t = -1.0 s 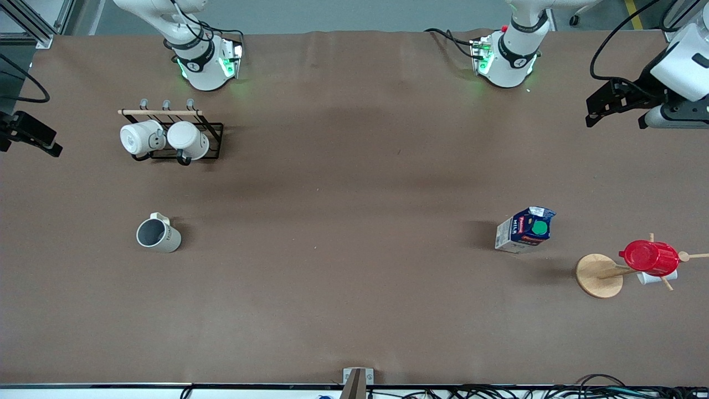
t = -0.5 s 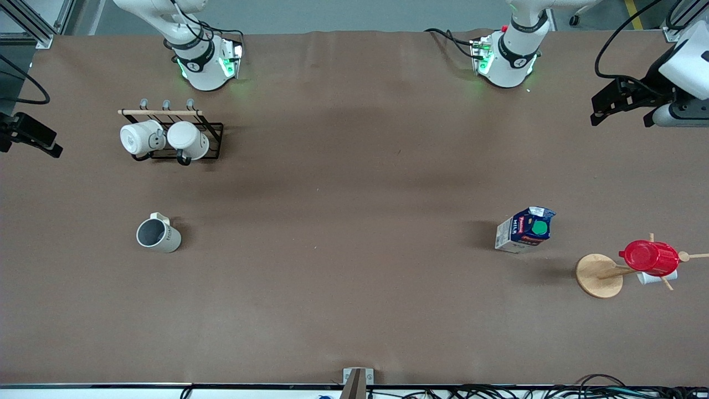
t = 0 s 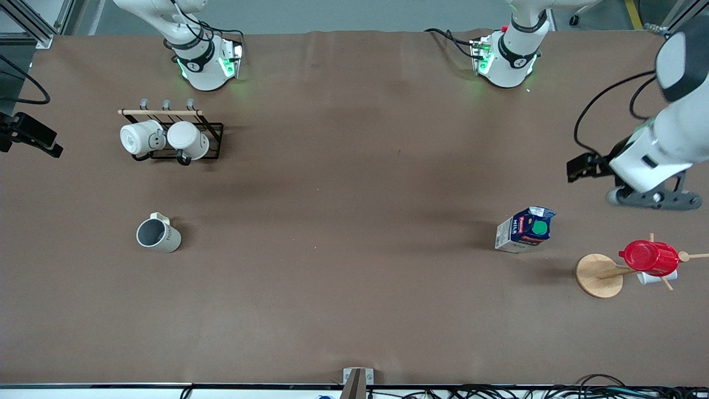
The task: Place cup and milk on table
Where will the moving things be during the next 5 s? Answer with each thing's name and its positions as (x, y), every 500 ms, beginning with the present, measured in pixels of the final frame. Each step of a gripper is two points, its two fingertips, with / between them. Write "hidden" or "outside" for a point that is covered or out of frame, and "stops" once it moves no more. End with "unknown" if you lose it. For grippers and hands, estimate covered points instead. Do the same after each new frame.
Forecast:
grey mug: (158, 233) (158, 233) (158, 233) (158, 233) (158, 233) (181, 226) (256, 214) (311, 210) (346, 211) stops
blue and white milk carton: (524, 229) (524, 229) (524, 229) (525, 231) (527, 237) (539, 237) (553, 228) (567, 218) (573, 214) (540, 212) (489, 211)
robot's left gripper: (571, 178)/(615, 181) (546, 210)/(585, 215) (528, 218)/(563, 222) (526, 224)/(548, 227) (531, 231)/(545, 232) (544, 232)/(559, 232) (559, 220)/(575, 221) (571, 210)/(587, 210) (580, 208)/(596, 208) (553, 205)/(569, 207) (493, 204)/(509, 205)
robot's right gripper: (12, 149)/(59, 154) (60, 183)/(101, 184) (104, 217)/(138, 212) (124, 235)/(155, 228) (138, 237)/(155, 232) (156, 229)/(157, 229) (237, 214)/(238, 214) (300, 204)/(302, 205) (335, 207)/(336, 207) (332, 207)/(343, 209) (268, 212)/(300, 224)

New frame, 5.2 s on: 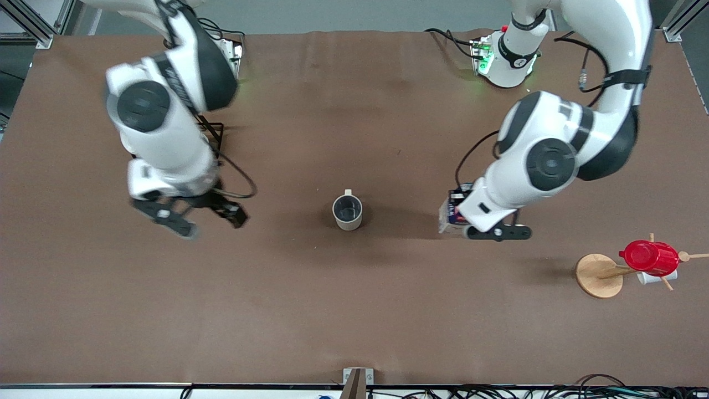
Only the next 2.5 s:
blue and white milk carton: (459, 211) hidden hidden (383, 209) stops
robot's left gripper: (458, 204)/(474, 204) (392, 199)/(407, 198) (374, 205)/(388, 202) (369, 206)/(393, 200) (428, 222)/(467, 216) (567, 193)/(616, 185)
robot's right gripper: (202, 205)/(235, 224) (80, 178)/(118, 196) (8, 141)/(54, 149) (30, 145)/(77, 150) stops

